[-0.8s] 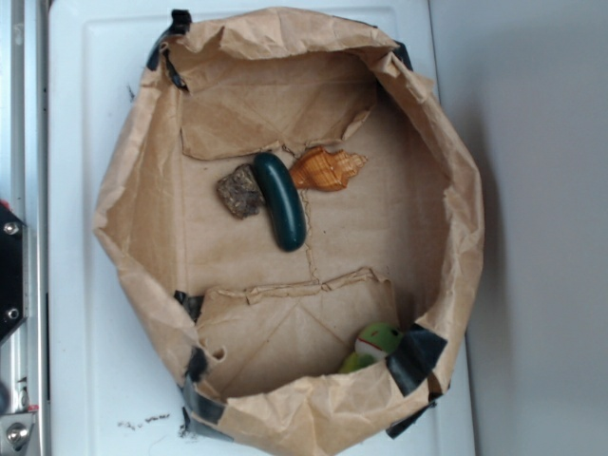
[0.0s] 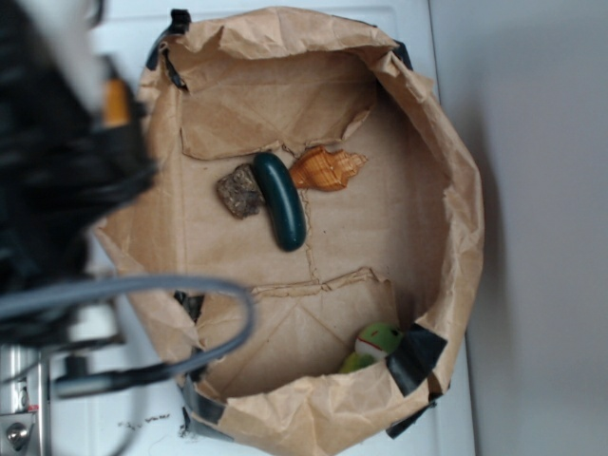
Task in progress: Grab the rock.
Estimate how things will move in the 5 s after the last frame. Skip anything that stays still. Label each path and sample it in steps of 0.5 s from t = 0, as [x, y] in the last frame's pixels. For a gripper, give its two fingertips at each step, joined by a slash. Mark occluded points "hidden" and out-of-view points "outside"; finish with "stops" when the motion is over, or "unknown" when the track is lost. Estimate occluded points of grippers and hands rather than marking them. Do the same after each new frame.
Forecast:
rough brown rock: [240, 192] hidden hidden hidden hidden [240, 192] [235, 193] [229, 194] [225, 195] hidden [223, 196]
dark green toy cucumber: [281, 201] [281, 201] [281, 201] [281, 201] [281, 201] hidden hidden hidden [313, 206] stops
robot gripper: outside outside [236, 139]/[317, 135] [237, 154]/[308, 150] [243, 170]/[303, 163] [256, 185]/[304, 173] [253, 193]/[296, 180] [246, 199]/[287, 188] [224, 196]/[267, 184] [211, 187]/[258, 176] [232, 203]/[270, 193]

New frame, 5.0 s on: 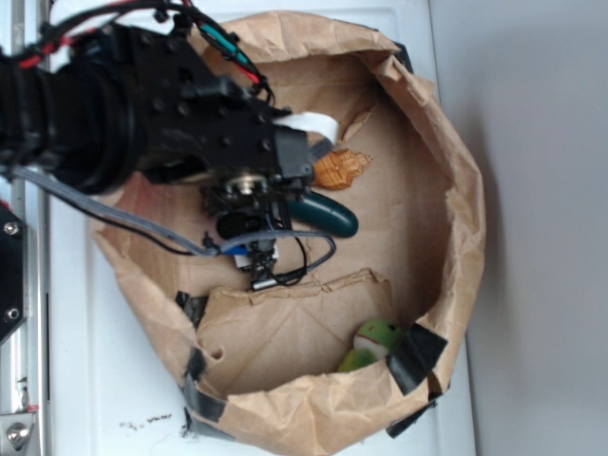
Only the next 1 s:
robot gripper: [232, 203]/[270, 193] [211, 204]/[249, 192] [191, 205]/[229, 192]

